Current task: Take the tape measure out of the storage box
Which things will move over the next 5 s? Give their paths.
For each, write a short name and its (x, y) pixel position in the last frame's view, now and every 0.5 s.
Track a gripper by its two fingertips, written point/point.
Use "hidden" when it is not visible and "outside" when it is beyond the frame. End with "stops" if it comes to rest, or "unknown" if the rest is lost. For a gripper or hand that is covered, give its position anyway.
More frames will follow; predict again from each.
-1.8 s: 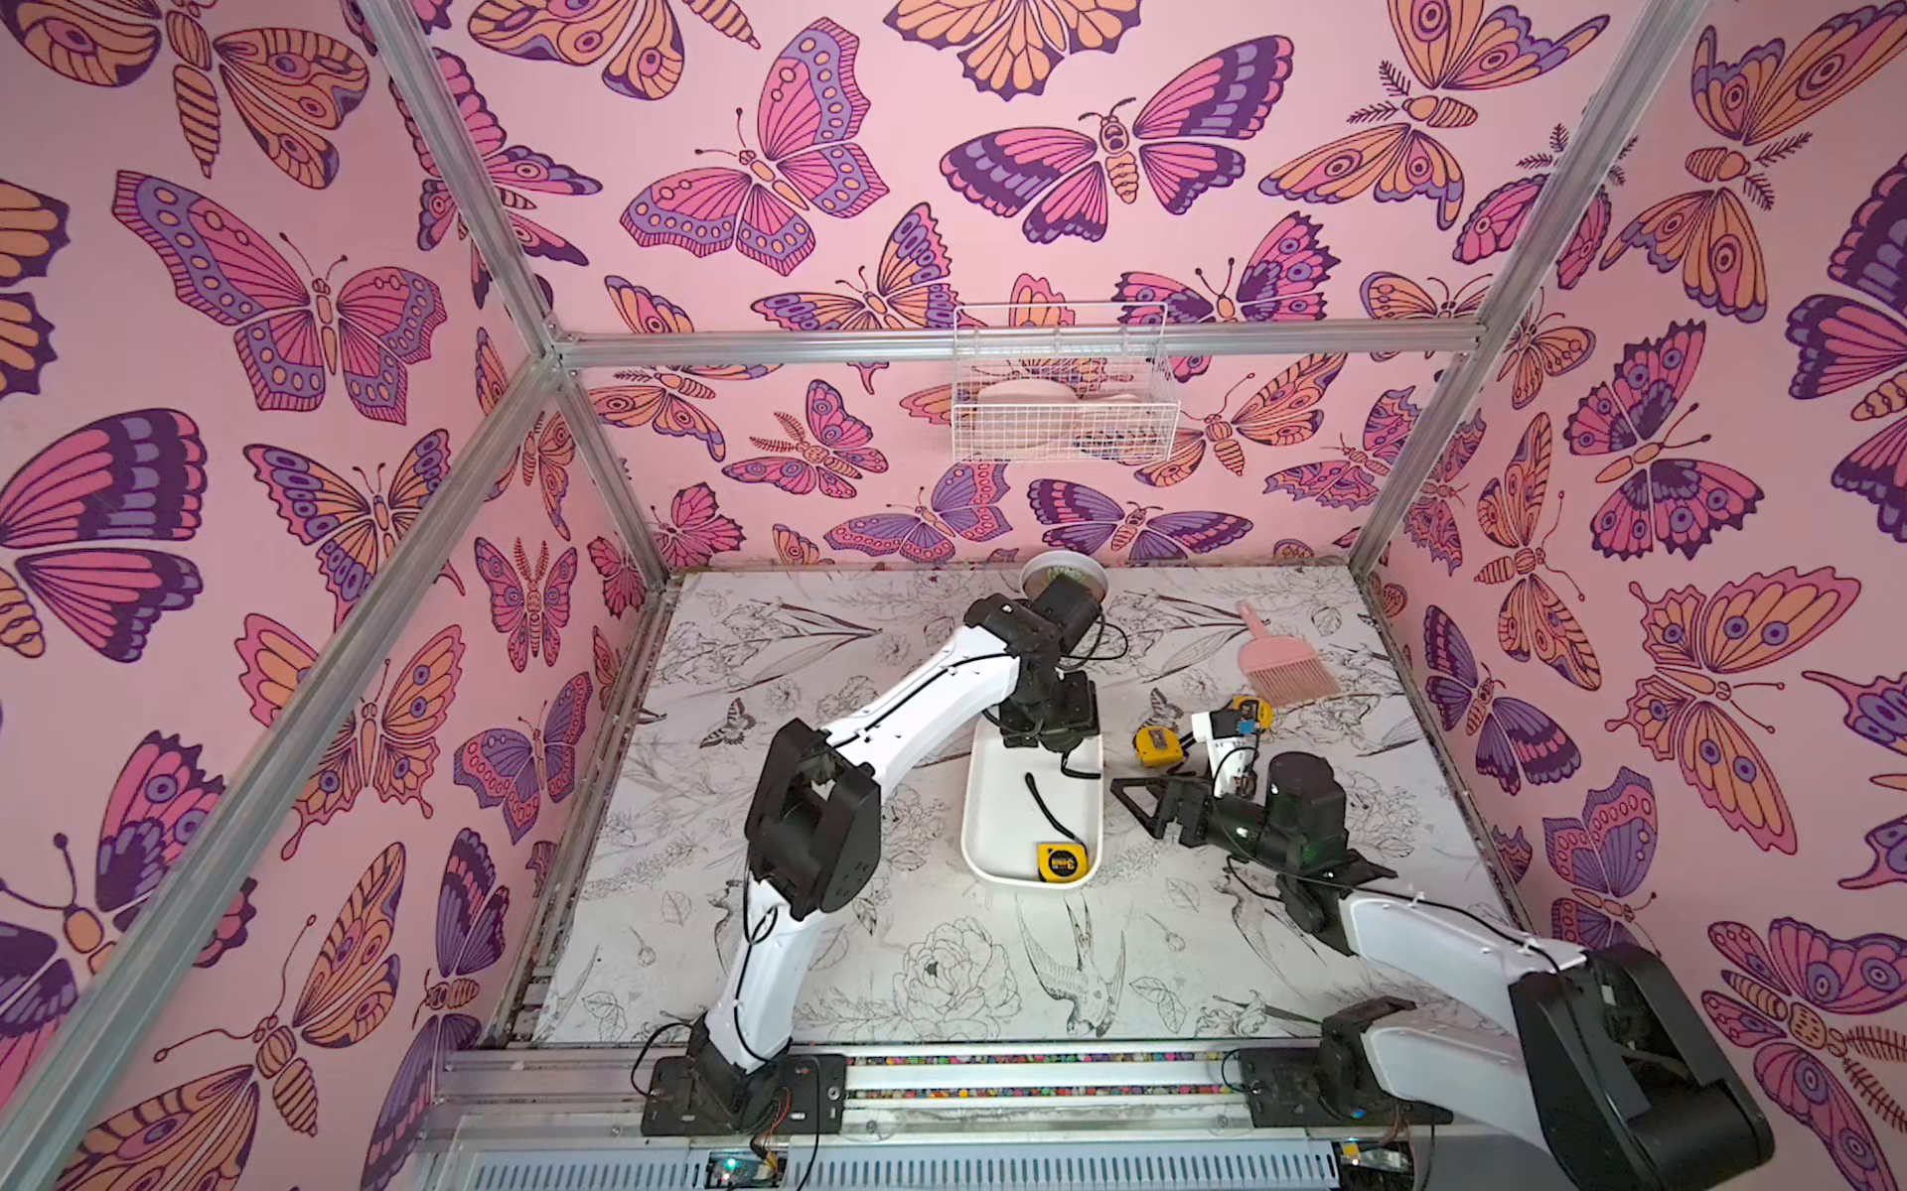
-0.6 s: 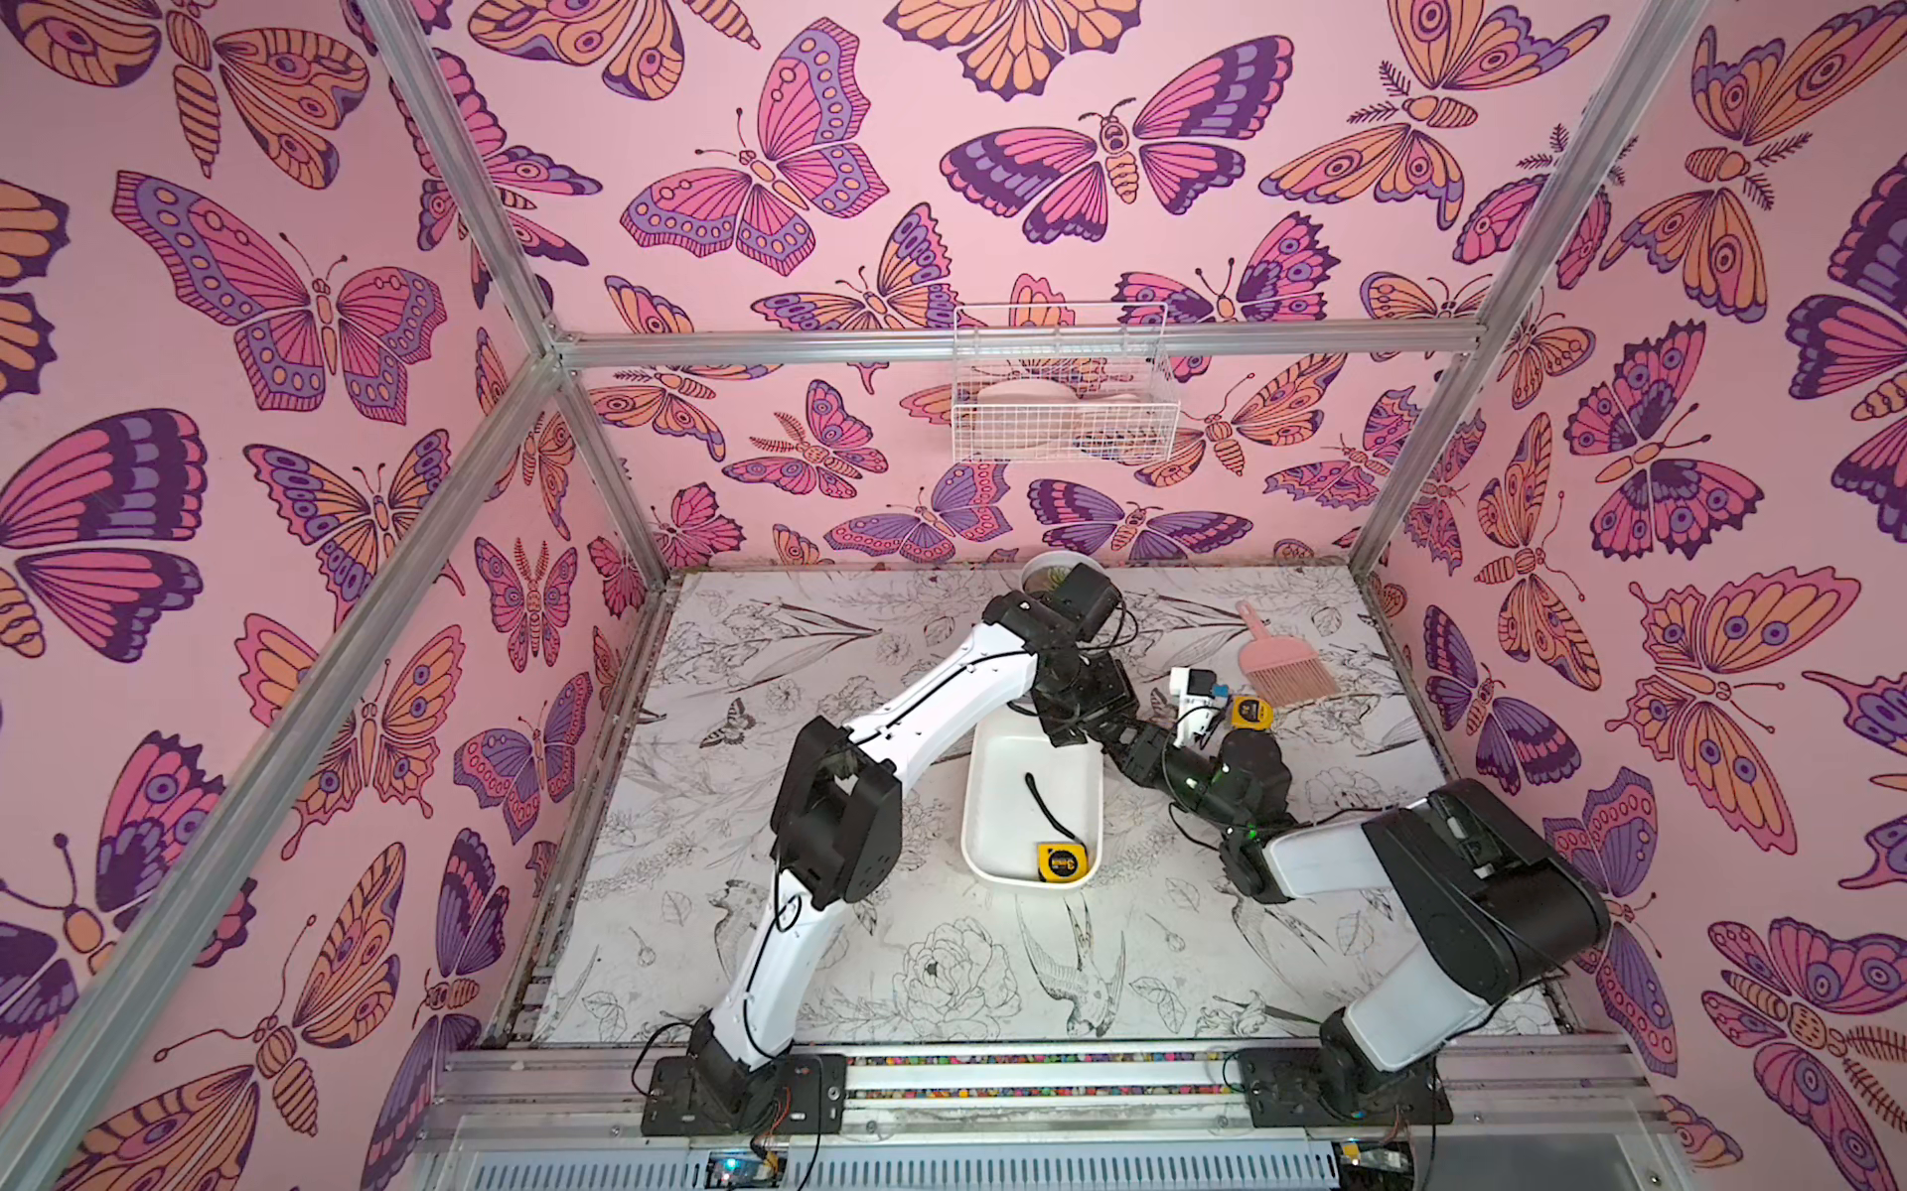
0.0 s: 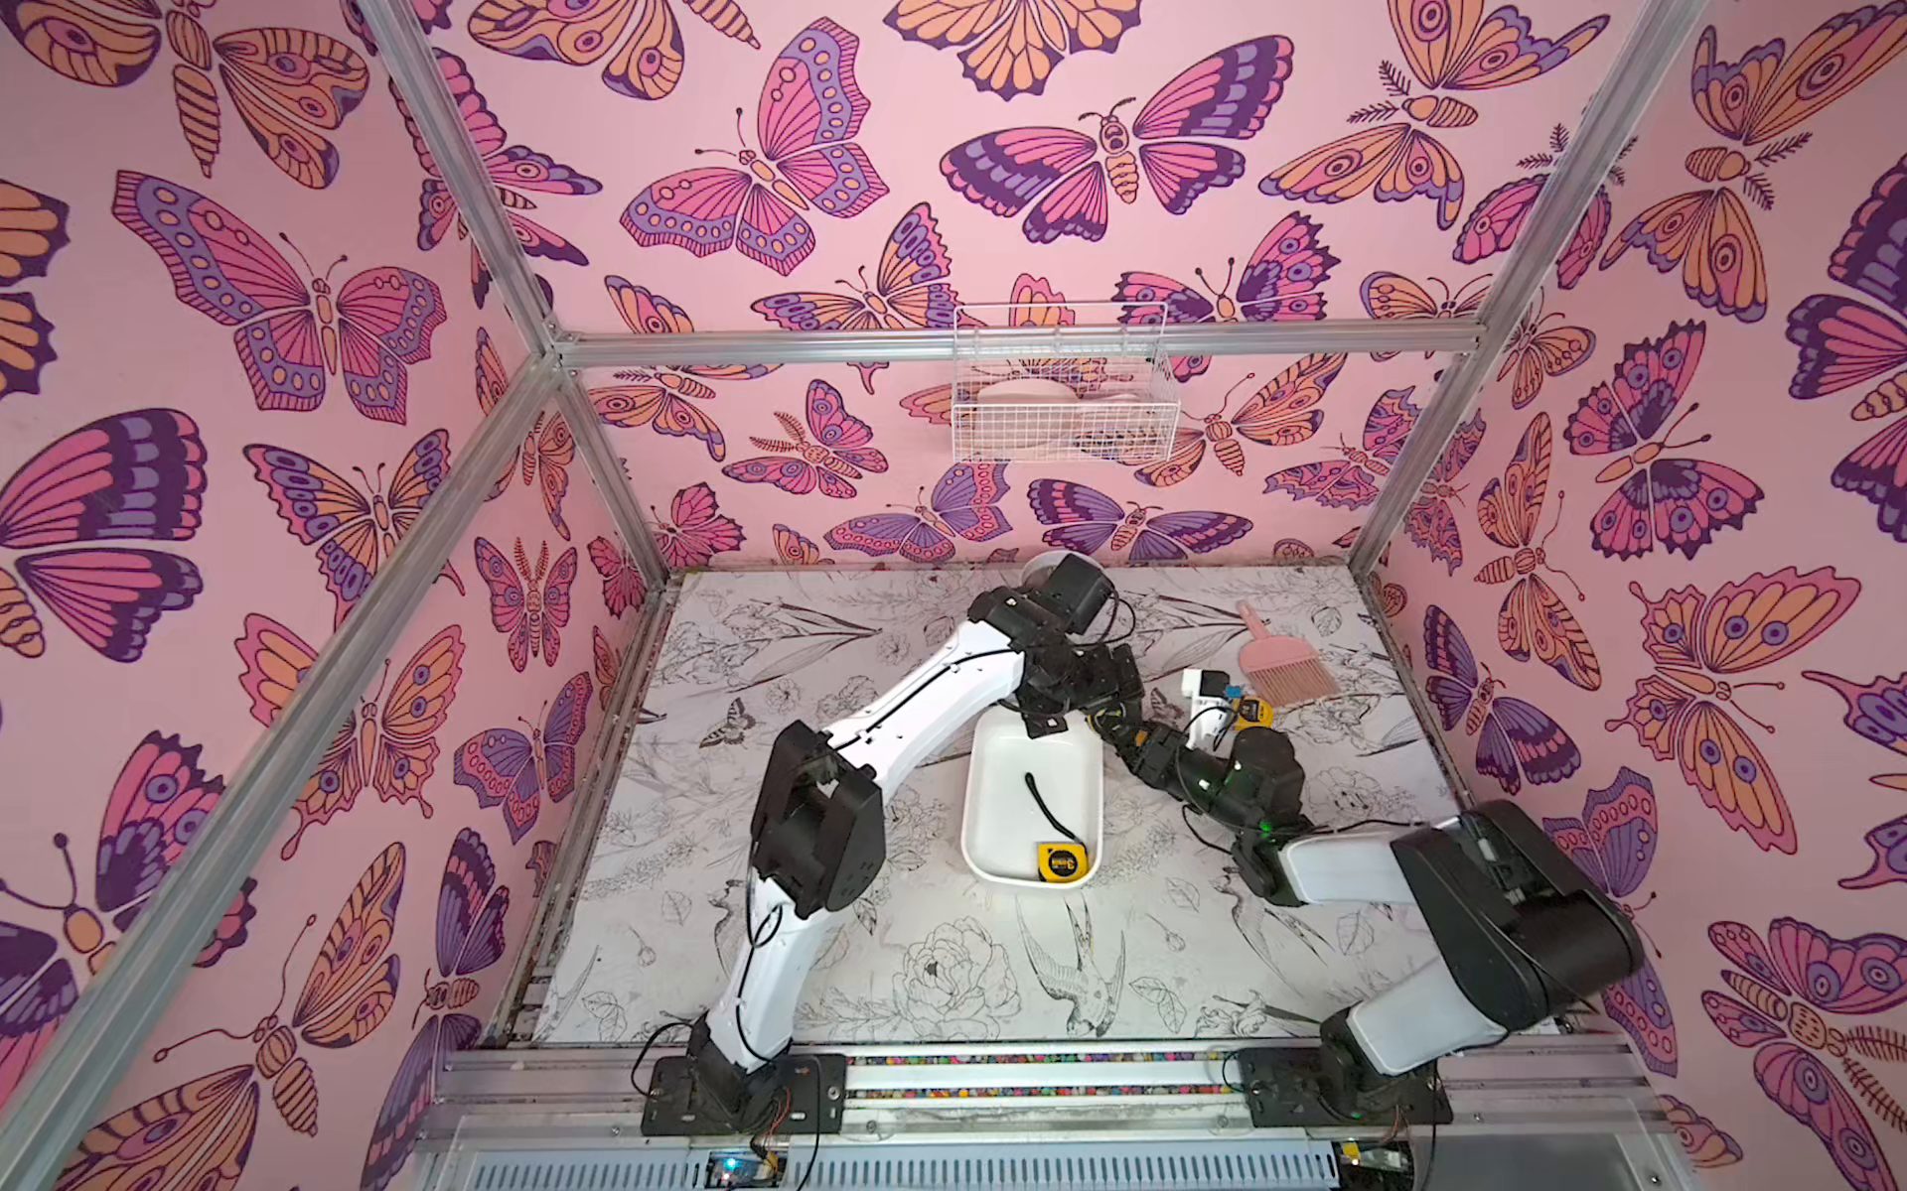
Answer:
black and yellow tape measure: (1111, 718) (1180, 697) (1161, 737) (1150, 774) stops
robot's left gripper: (1066, 726)/(1137, 698) (1009, 748)/(1085, 750) (1004, 792)/(1079, 819) (1013, 843)/(1082, 878) (1006, 867)/(1072, 905) (1001, 865)/(1057, 898) (1003, 846)/(1064, 882) (1016, 834)/(1076, 869) (1019, 830)/(1077, 860) (1020, 821)/(1083, 850) (1033, 821)/(1075, 839)
robot's right gripper: (1104, 721)/(1115, 725) (1168, 698)/(1184, 707) (1140, 744)/(1155, 755) (1135, 767)/(1165, 784) (1145, 746)/(1191, 766) (1151, 748)/(1199, 767) stops

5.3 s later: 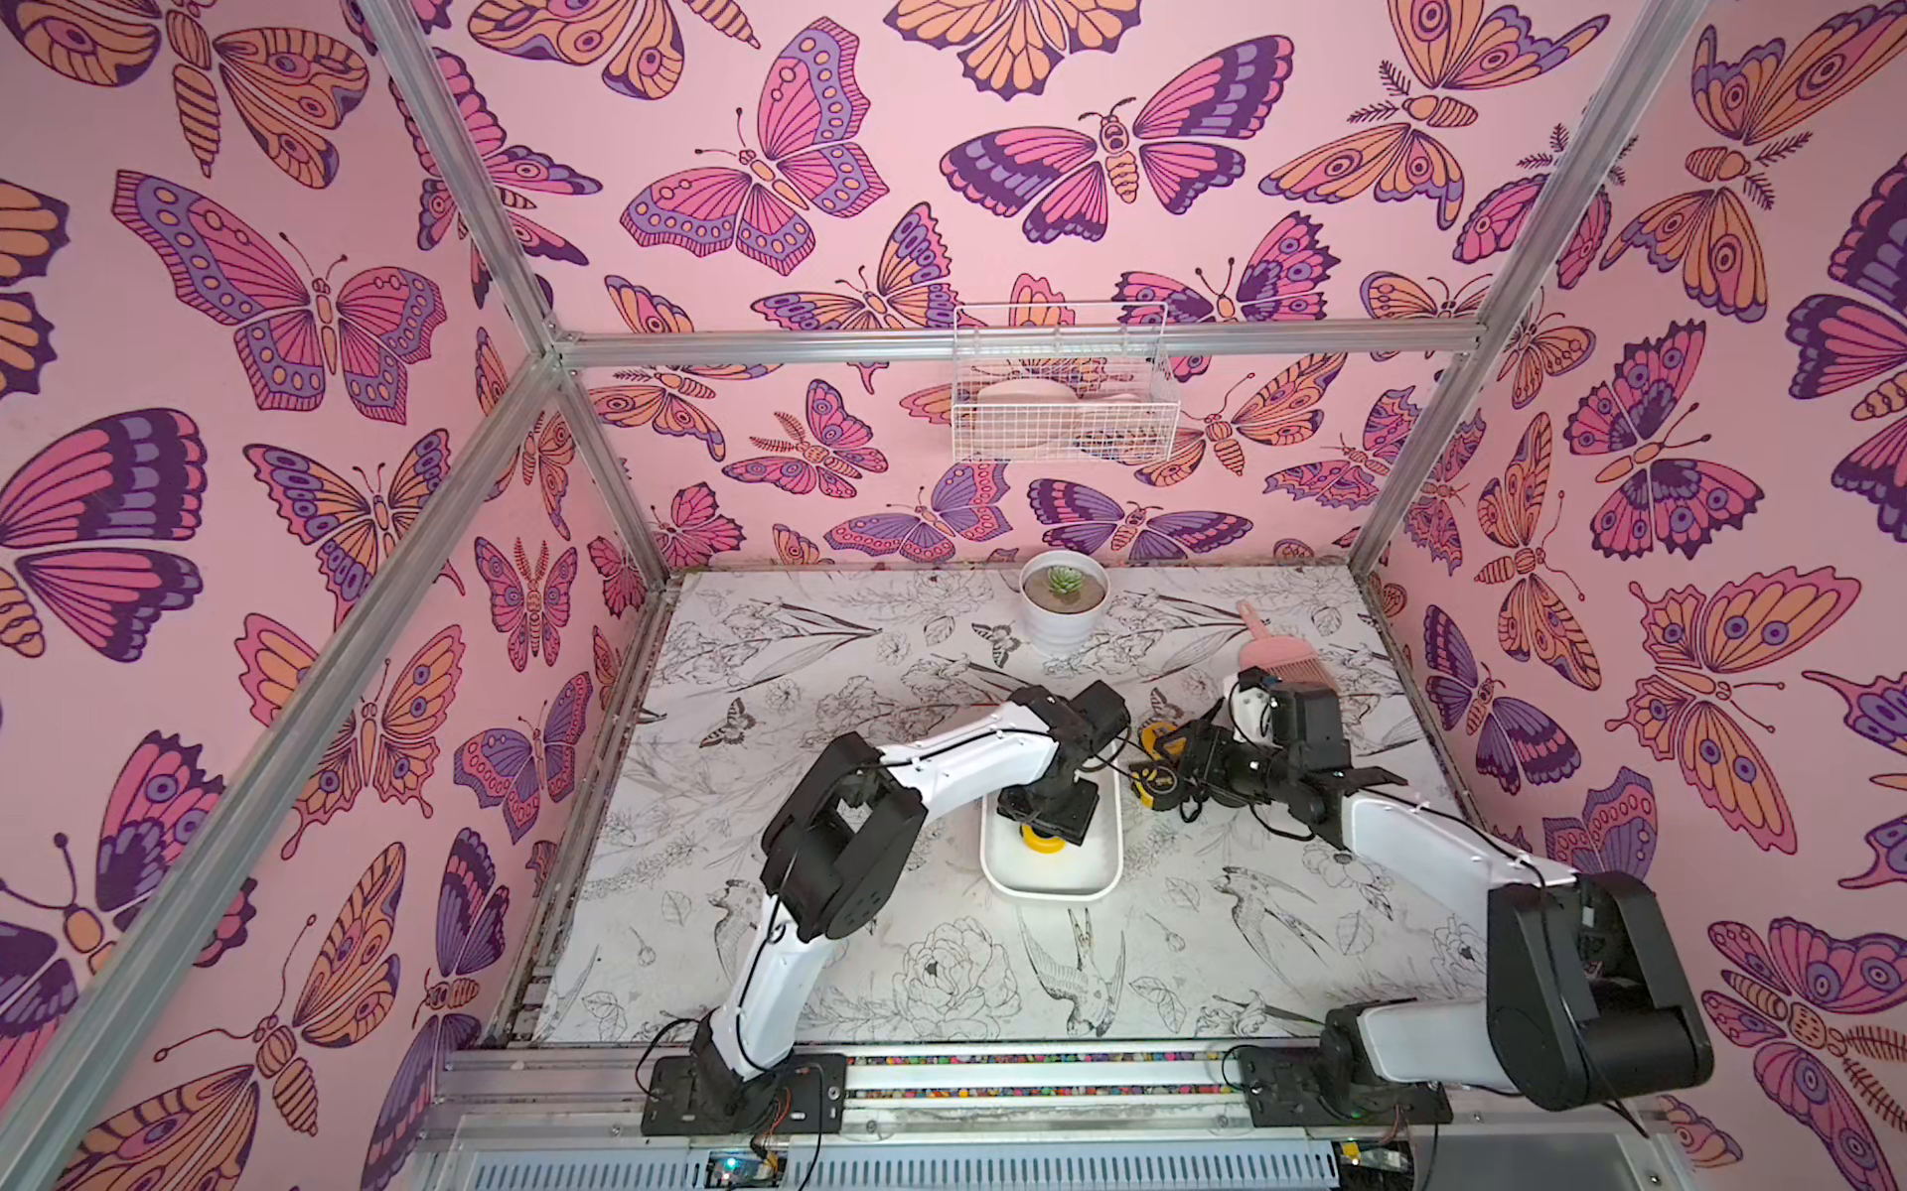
yellow tape measure: (1043, 831) (1061, 756) (1088, 741) (1103, 735) (1114, 740) (1176, 800) (1191, 879) stops
robot's left gripper: (1027, 818)/(1071, 834) (1044, 750)/(1090, 747) (1072, 743)/(1117, 732) (1082, 732)/(1127, 718) (1065, 731)/(1136, 709) (1007, 673)/(1079, 658) (982, 655)/(1055, 646) (973, 665)/(1046, 658) (925, 674)/(1000, 669) (751, 737)/(827, 724) (730, 745)/(805, 736)
robot's right gripper: (1156, 744)/(1197, 762) (1130, 791)/(1161, 790) (1099, 748)/(1131, 749) (1089, 724)/(1102, 728) (1092, 725)/(1102, 729) (1171, 791)/(1184, 796) (1184, 875)/(1199, 884) (1186, 871)/(1225, 893) (1207, 797)/(1276, 825) (1291, 709)/(1365, 740) (1279, 723)/(1354, 742)

